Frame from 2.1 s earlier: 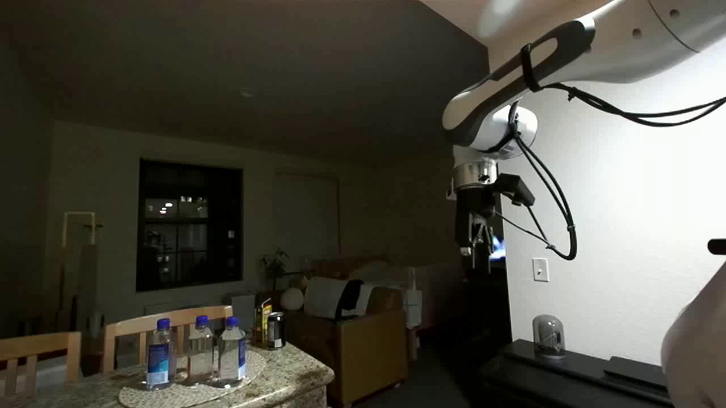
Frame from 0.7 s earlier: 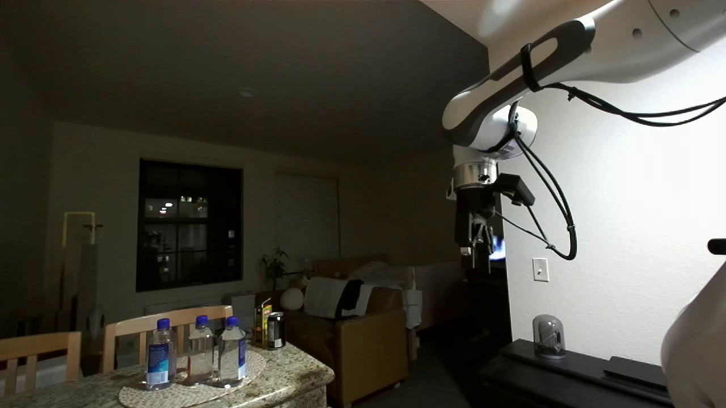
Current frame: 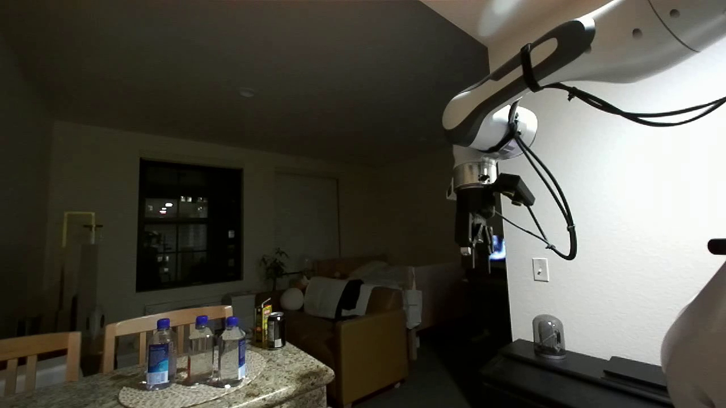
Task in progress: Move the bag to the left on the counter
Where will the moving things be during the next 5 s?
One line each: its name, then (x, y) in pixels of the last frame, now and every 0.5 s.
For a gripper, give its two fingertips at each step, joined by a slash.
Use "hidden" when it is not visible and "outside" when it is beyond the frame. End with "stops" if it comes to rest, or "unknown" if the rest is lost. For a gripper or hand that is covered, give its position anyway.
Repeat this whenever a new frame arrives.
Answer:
gripper: (485, 274)/(469, 270) (485, 274)/(469, 270) (485, 274)/(469, 270) (485, 274)/(469, 270) (485, 274)/(469, 270) (485, 274)/(469, 270) (460, 284)/(442, 286) (444, 311)/(424, 319) (421, 340)/(402, 353) (400, 369)/(382, 390) (401, 368)/(383, 388)

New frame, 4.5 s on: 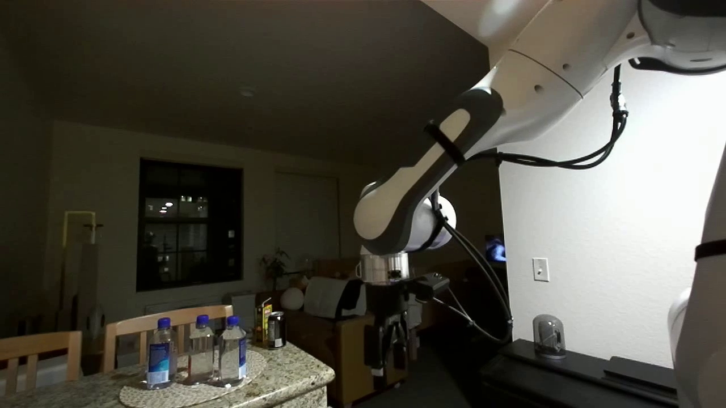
gripper: (400, 369)/(382, 390) (401, 368)/(383, 388) (394, 379)/(374, 402) (357, 396)/outside outside outside (331, 407)/outside outside outside outside outside

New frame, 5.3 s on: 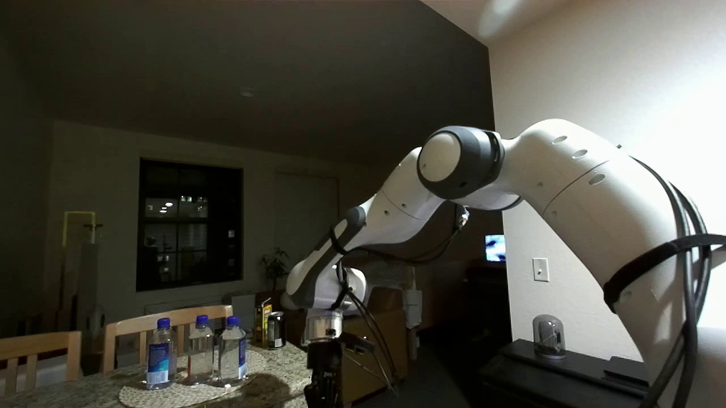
dark grey bag: hidden (278, 407) (245, 404) (198, 402) hidden hidden hidden hidden hidden hidden hidden
gripper: outside outside outside (224, 407)/(222, 407) outside outside outside outside outside outside outside

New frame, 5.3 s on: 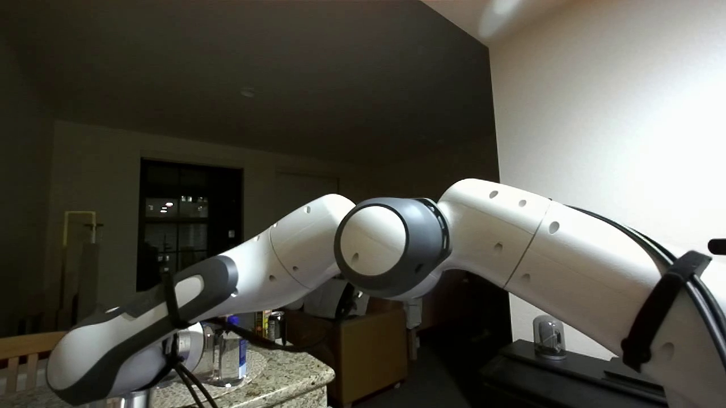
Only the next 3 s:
gripper: outside outside outside (253, 357)/(229, 359) (285, 315)/(263, 316) (323, 306)/(302, 313) (342, 318)/(323, 327)

